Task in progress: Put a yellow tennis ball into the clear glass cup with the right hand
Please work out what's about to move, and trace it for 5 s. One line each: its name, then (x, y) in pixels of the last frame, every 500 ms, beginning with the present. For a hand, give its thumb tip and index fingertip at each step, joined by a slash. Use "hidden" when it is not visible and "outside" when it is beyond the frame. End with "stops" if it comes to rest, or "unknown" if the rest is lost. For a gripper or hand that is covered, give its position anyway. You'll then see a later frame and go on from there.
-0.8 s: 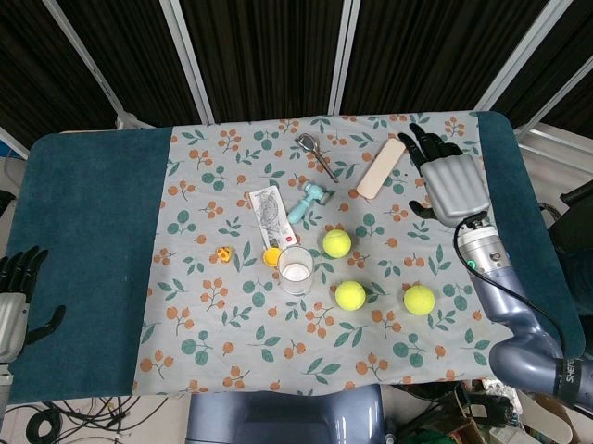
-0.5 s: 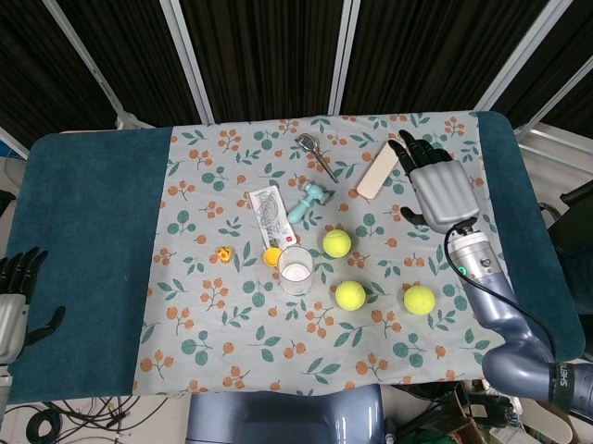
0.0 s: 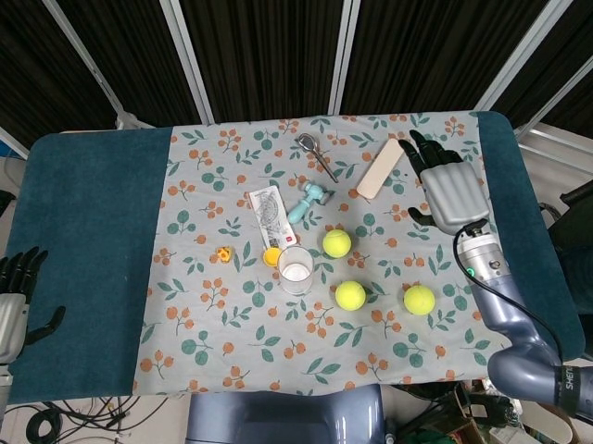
yellow tennis ball: (419, 300) (419, 300) (419, 300) (419, 300) (419, 300) (412, 299) (403, 271) (352, 250) (308, 256) (291, 262) (296, 272)
right robot hand: (410, 209)/(399, 141) (413, 243)/(402, 176) (429, 307)/(413, 244) (427, 329)/(409, 271) (422, 322)/(406, 272) (414, 316)/(401, 278) (404, 287)/(392, 254) (354, 267)/(339, 232) (312, 274)/(294, 239) (297, 279)/(274, 238) (304, 281)/(277, 223)

